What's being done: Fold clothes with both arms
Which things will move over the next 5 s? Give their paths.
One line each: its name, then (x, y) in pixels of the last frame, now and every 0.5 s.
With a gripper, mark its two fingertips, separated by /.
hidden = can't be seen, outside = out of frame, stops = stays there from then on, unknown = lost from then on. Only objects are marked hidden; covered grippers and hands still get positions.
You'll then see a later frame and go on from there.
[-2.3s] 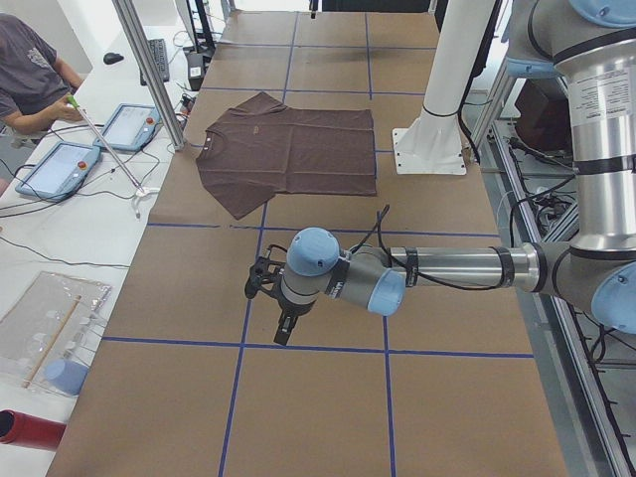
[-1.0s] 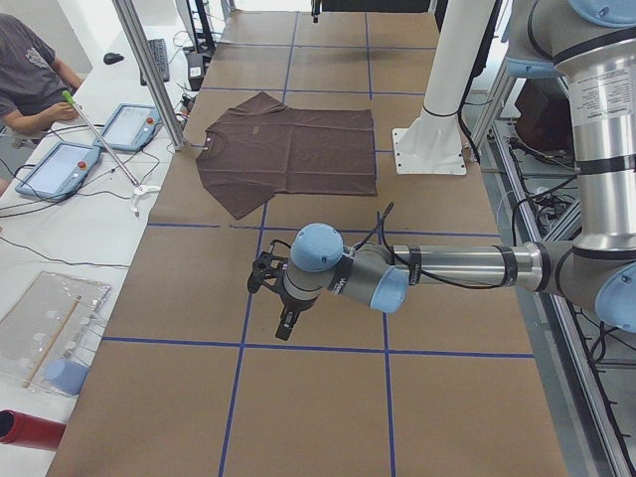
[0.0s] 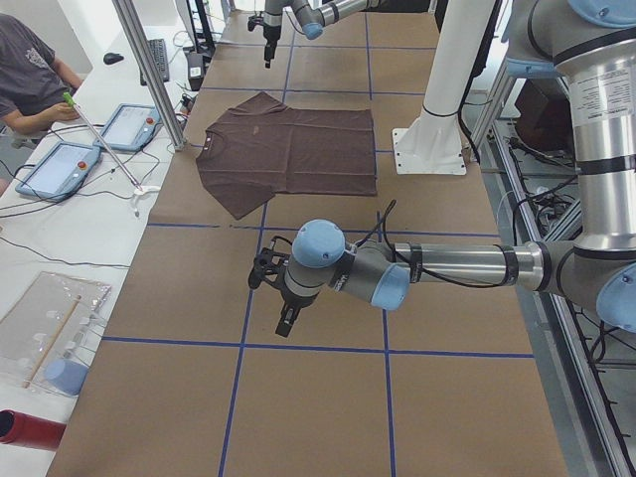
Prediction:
robot's left gripper: (283, 328)/(296, 296) (281, 324)/(296, 292) (281, 323)/(295, 291) (280, 322)/(294, 290) (279, 321)/(293, 288) (278, 319)/(293, 287) (277, 315)/(293, 283) (276, 312)/(291, 280) (261, 276)/(274, 246) (249, 218)/(259, 193) (239, 218)/(244, 195)
robot's right gripper: (269, 68)/(273, 60) (256, 89)/(263, 81) (258, 95)/(265, 87) (260, 97)/(266, 91) (261, 97)/(264, 93) (260, 96)/(260, 96) (255, 109)/(255, 109) (254, 119)/(255, 118) (254, 117)/(260, 112) (269, 101)/(278, 94) (274, 91)/(282, 84)

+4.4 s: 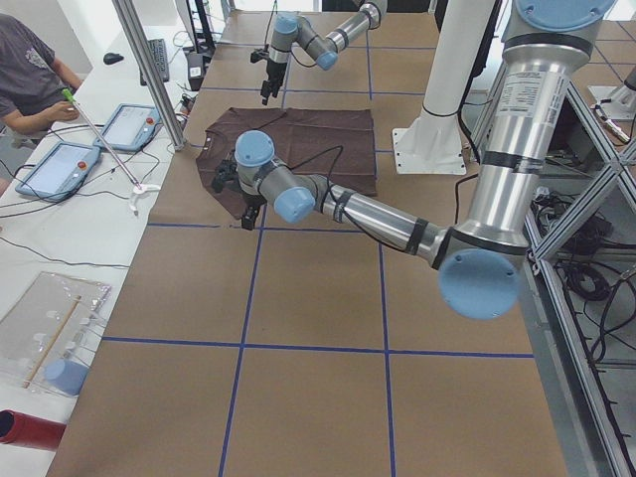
robot's left gripper: (251, 226)/(262, 200) (240, 219)/(245, 195) (238, 218)/(242, 197) (234, 222)/(238, 206) (235, 222)/(238, 209) (236, 220)/(238, 213) (236, 204)/(236, 203) (242, 178)/(242, 178) (242, 172)/(242, 172) (245, 169)/(245, 168) (247, 167)/(248, 162)
robot's right gripper: (266, 105)/(275, 98) (273, 92)/(282, 85) (275, 89)/(283, 83) (276, 86)/(284, 80) (275, 85)/(284, 79) (275, 82)/(283, 77) stops

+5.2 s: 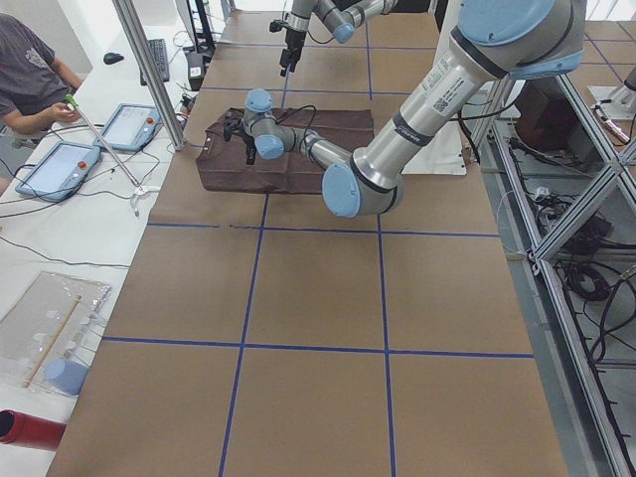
robot's left gripper: (251, 162)/(251, 151) (280, 156)/(281, 140) (286, 155)/(285, 138) (285, 159)/(284, 141) (285, 161)/(284, 144) (285, 163)/(284, 145) (288, 161)/(286, 143) (327, 167)/(322, 150) (358, 188)/(352, 175) (372, 195)/(366, 184) (376, 197)/(370, 186)
robot's right gripper: (285, 77)/(294, 73) (329, 87)/(338, 83) (360, 108)/(370, 102) (367, 115)/(377, 109) (362, 113)/(370, 108) (362, 112)/(368, 109) (365, 110)/(366, 110) (367, 106)/(367, 106) stops

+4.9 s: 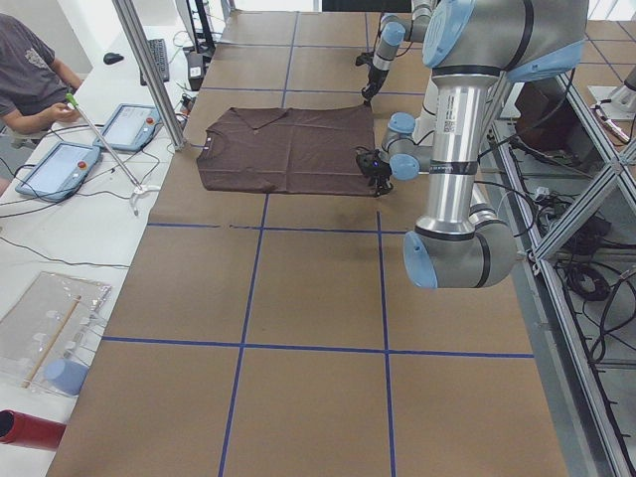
brown T-shirt: (289, 151) (290, 151) (291, 150) (303, 148) (289, 149) (275, 150) (269, 149) stops
robot's left gripper: (376, 196)/(370, 186) (374, 196)/(372, 191) (378, 183)/(377, 183) (391, 162)/(391, 162) (337, 158)/(337, 158) (281, 168)/(281, 167) (254, 174)/(254, 174) (243, 174)/(243, 173) (239, 176)/(239, 175) (241, 181)/(240, 176) (244, 180)/(243, 175)
robot's right gripper: (366, 105)/(366, 105) (366, 105)/(366, 104) (368, 103)/(368, 103) (378, 94)/(378, 93) (339, 93)/(340, 93) (290, 91)/(290, 91) (260, 94)/(260, 94) (252, 96)/(252, 96) (248, 99)/(249, 98) (250, 99)/(259, 95) (287, 102)/(301, 97)

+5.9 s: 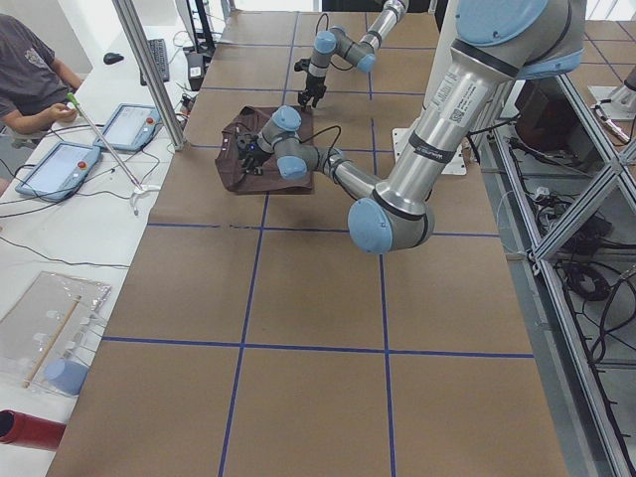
brown T-shirt: (266, 151) (271, 148) (284, 144) (314, 136) (331, 132) (331, 132) (330, 133) (328, 134) (327, 135) (314, 140) (292, 149)
robot's left gripper: (245, 172)/(244, 167) (245, 172)/(244, 167) (246, 169)/(245, 164) (262, 157)/(261, 151) (295, 155)/(293, 149) (324, 175)/(320, 164) (328, 182)/(324, 171) (328, 180)/(326, 175) (322, 176)/(322, 176) (278, 167)/(278, 166) (226, 158)/(226, 157)
robot's right gripper: (303, 111)/(314, 107) (309, 108)/(310, 108) (338, 98)/(338, 98) (388, 97)/(389, 96) (373, 94)/(383, 87) (347, 93)/(360, 87) (344, 94)/(357, 88) (343, 94)/(356, 88) (343, 94)/(356, 88) (335, 89)/(349, 84) (325, 84)/(339, 81)

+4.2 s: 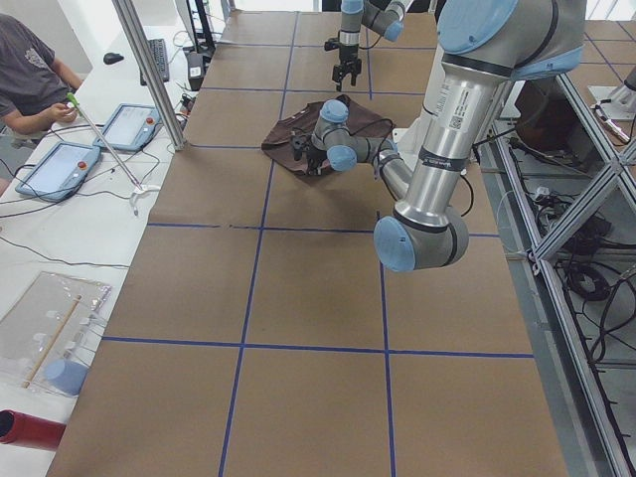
brown T-shirt: (326, 135) (304, 144) (289, 151) stops
robot's left gripper: (308, 175)/(308, 174) (248, 158)/(248, 158) (222, 161)/(221, 153) (248, 157)/(247, 140) (258, 156)/(257, 138) (258, 157)/(257, 139) (258, 157)/(257, 139) (259, 155)/(257, 137) stops
robot's right gripper: (340, 92)/(353, 86) (332, 86)/(346, 82) (317, 88)/(332, 86) (314, 115)/(326, 109) (331, 133)/(335, 123) (334, 136)/(335, 128) (336, 130)/(336, 130) (337, 123)/(337, 123) (337, 124)/(338, 118) (332, 123)/(341, 116) (333, 127)/(343, 122)

